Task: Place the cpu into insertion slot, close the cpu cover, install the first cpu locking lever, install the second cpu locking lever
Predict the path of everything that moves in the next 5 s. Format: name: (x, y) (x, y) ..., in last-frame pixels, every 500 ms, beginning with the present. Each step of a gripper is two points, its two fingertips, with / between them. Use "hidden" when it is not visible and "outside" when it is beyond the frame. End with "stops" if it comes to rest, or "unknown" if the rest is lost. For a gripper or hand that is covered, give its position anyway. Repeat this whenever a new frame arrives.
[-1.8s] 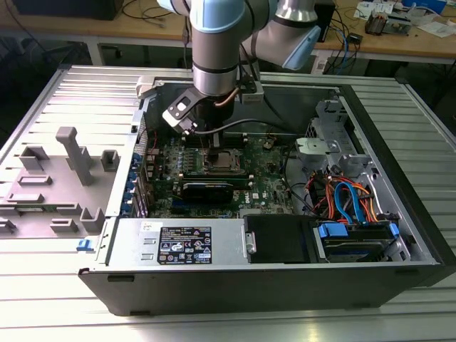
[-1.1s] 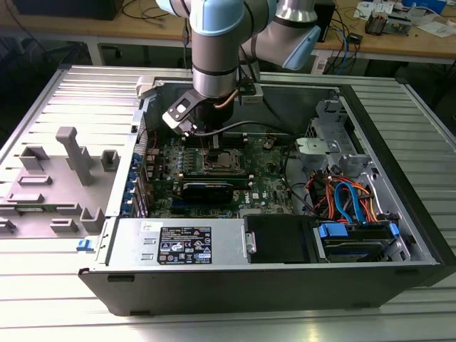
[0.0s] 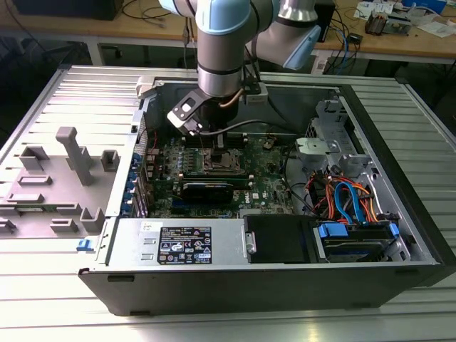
gripper: (217, 160)/(217, 158) (223, 160)/(223, 158) (223, 160)/(223, 158) (223, 160)/(223, 158) (224, 159)/(223, 157) (224, 157)/(223, 155) (224, 154)/(224, 152) (224, 150)/(224, 147) (225, 145)/(225, 142) stops

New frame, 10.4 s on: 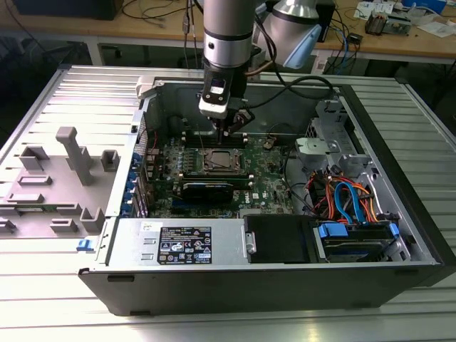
gripper: (224, 142)/(222, 140) (220, 141)/(217, 140) (216, 141)/(213, 140) (210, 141)/(208, 140) stops

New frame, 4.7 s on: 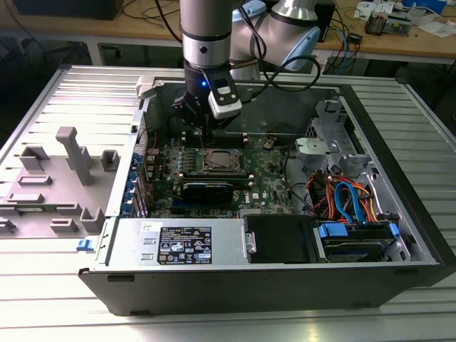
gripper: (209, 141)/(206, 140) (209, 141)/(206, 141) (209, 141)/(205, 141) (207, 140)/(207, 140) (207, 140)/(207, 140) (206, 141)/(206, 141) (201, 140)/(200, 140) (193, 140)/(193, 140) stops

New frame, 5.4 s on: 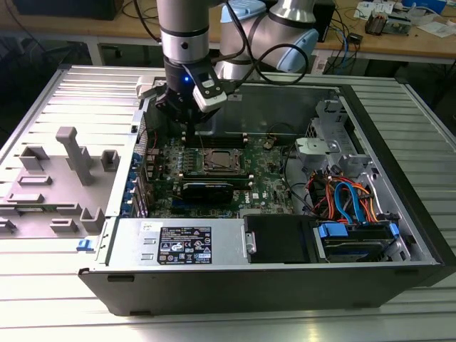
thin metal CPU locking lever: (201, 138) (201, 138) (201, 138) (201, 138) (202, 137) (202, 137) (206, 138) (217, 142) stops
gripper: (192, 136)/(191, 136) (191, 134)/(191, 134) (191, 132)/(191, 132) (194, 132)/(193, 132) (197, 132)/(197, 132) (198, 132)/(197, 132) (198, 132)/(198, 132) (205, 133)/(204, 133) stops

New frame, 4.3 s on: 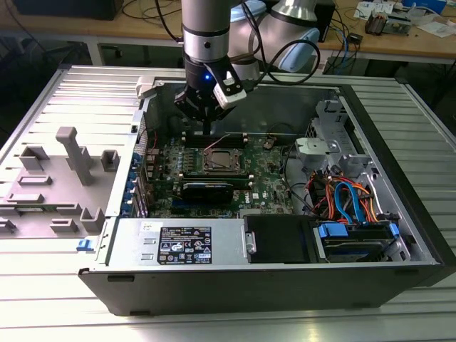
gripper: (207, 133)/(206, 133) (207, 133)/(207, 133) (207, 133)/(207, 133) (210, 135)/(210, 135) (212, 137)/(211, 137) (212, 139)/(212, 139) (213, 140)/(212, 140) stops

